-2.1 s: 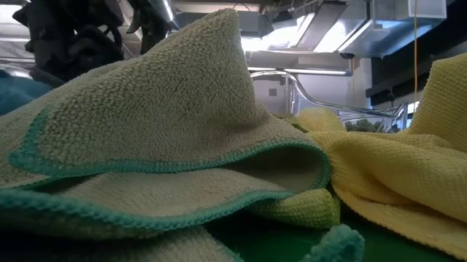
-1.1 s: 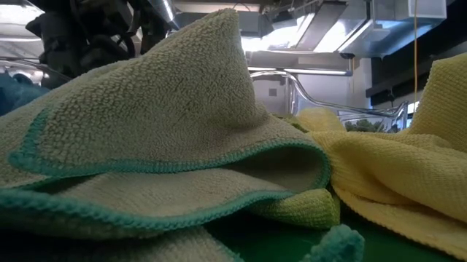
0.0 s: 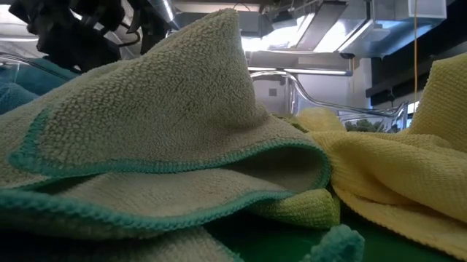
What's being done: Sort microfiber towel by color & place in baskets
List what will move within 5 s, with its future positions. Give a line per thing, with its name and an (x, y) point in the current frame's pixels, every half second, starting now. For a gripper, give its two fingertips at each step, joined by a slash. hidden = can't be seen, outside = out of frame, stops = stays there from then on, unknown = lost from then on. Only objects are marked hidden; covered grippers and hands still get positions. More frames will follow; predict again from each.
robot's left gripper: (90, 96)/(99, 84) (81, 68)/(89, 54) (54, 55)/(64, 41) (9, 68)/(23, 57) outside outside outside outside (46, 51)/(46, 51) (85, 76)/(85, 76) (82, 99)/(82, 99)
robot's right gripper: outside outside outside outside outside outside outside outside outside/(285, 4) stops

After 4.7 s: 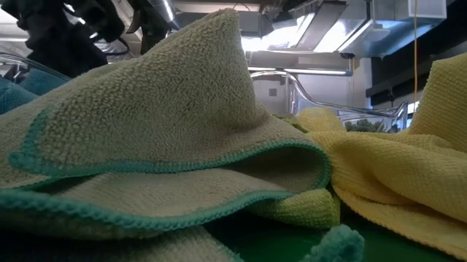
blue towel: (44, 98) (44, 99) (44, 90) (45, 81) (45, 71) (38, 78) (29, 75) (24, 76) (27, 82) (29, 87) (31, 90)
robot's left gripper: (83, 94)/(83, 94) (77, 99)/(81, 96) (79, 91)/(89, 82) (88, 53)/(96, 42) (56, 29)/(66, 17) (10, 21)/(29, 14) outside/(11, 4) (58, 32)/(73, 24) (76, 36)/(88, 28) (61, 28)/(69, 23) (49, 52)/(56, 48)

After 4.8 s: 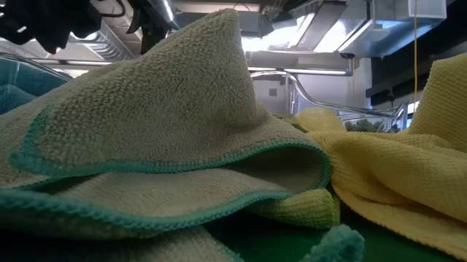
pale green towel with teal trim: (155, 149) (155, 149) (155, 149) (155, 149) (155, 149) (155, 149) (155, 149) (155, 150) (155, 151) (156, 144) (174, 114)
robot's left gripper: (51, 50)/(58, 45) (41, 27)/(49, 17) outside outside outside outside outside outside (202, 54)/(185, 34) (195, 63)/(187, 52) outside
robot's right gripper: outside/(288, 6) outside/(288, 6) (295, 2)/(290, 8) (295, 2)/(290, 8) (295, 2)/(290, 8) (294, 1)/(290, 8) outside/(299, 9) (312, 21)/(302, 31) stops

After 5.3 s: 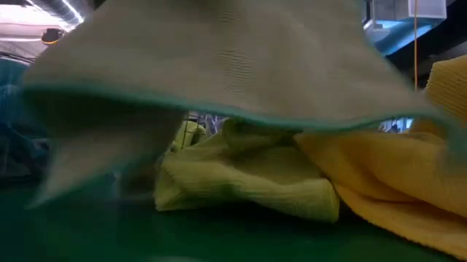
pale green towel with teal trim: (208, 79) (235, 25) (247, 15) (209, 41) (197, 95) (182, 121) (181, 127) stops
robot's left gripper: outside outside outside outside (214, 60)/(214, 60) (192, 106)/(192, 106) (188, 110)/(192, 108) (203, 88)/(208, 84) (213, 70)/(217, 64) (215, 66)/(220, 60) (218, 63)/(222, 57)
robot's right gripper: (310, 21)/(300, 31) (329, 6)/(317, 16) (351, 15)/(337, 25) (355, 54)/(341, 64) (352, 55)/(339, 64) (352, 53)/(338, 64) (352, 54)/(338, 64) (351, 54)/(338, 64) (364, 30)/(348, 48) outside outside

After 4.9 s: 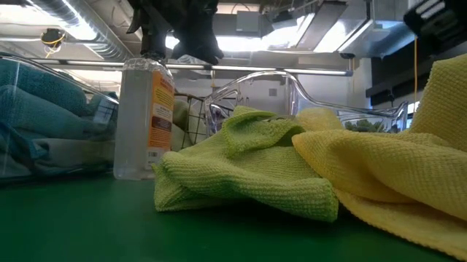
yellow towel: (404, 170) (404, 170) (403, 167) (402, 164) (401, 159) (371, 45) (326, 24) (312, 52) (320, 98) (322, 124) (321, 135)
robot's left gripper: (218, 63)/(222, 57) (218, 63)/(222, 57) (218, 63)/(222, 57) (219, 62)/(223, 55) (221, 59)/(225, 52) (233, 44)/(237, 36) (238, 36)/(242, 27) (238, 36)/(242, 27) (238, 34)/(242, 25) (249, 14)/(252, 3) outside
robot's right gripper: outside outside outside/(459, 93) outside outside outside outside outside (295, 83)/(295, 83) (297, 119)/(297, 118) (300, 121)/(300, 121)

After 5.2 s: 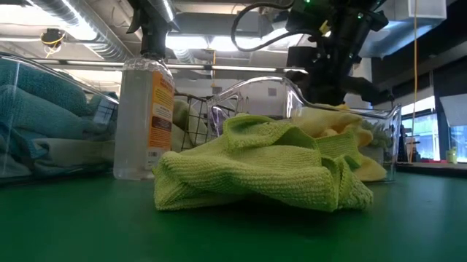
lime green towel: (264, 168) (264, 168) (264, 168) (264, 168) (265, 169) (267, 175) (274, 176) (289, 177) (302, 107) (303, 22) hidden
robot's left gripper: outside outside outside outside (249, 73)/(245, 63) (247, 164)/(250, 173) (250, 202)/(254, 208) (260, 203)/(260, 203) (286, 119)/(286, 118) outside outside
robot's right gripper: (302, 122)/(301, 122) (305, 124)/(298, 120) (305, 98)/(296, 95) (309, 68)/(300, 68) (326, 43)/(312, 45) (373, 28)/(350, 32) (405, 14)/(375, 21) outside outside outside/(381, 0) (386, 31)/(378, 39)

